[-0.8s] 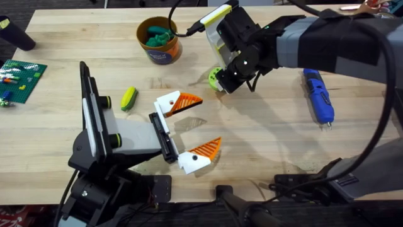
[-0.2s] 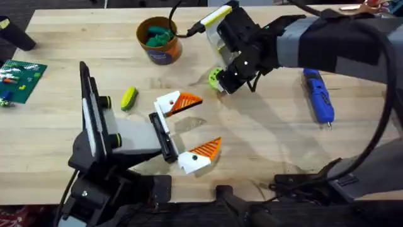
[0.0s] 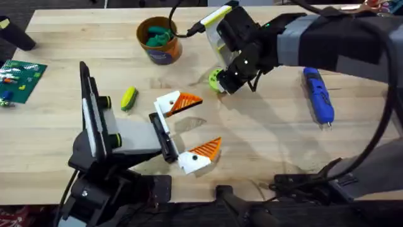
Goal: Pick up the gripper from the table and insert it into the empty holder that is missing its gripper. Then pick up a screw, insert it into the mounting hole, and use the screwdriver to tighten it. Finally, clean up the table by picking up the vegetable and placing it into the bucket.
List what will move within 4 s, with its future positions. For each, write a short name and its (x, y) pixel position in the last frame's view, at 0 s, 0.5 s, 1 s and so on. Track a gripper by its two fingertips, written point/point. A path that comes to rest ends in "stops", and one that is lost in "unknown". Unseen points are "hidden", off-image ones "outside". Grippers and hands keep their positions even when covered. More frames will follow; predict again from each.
right gripper: (220, 92)/(231, 73) (213, 95)/(233, 68) (210, 96)/(233, 65) (217, 88)/(227, 72) (220, 85)/(227, 73) (219, 90)/(229, 70) (217, 92)/(230, 68) (218, 89)/(229, 68) (220, 86)/(227, 69)

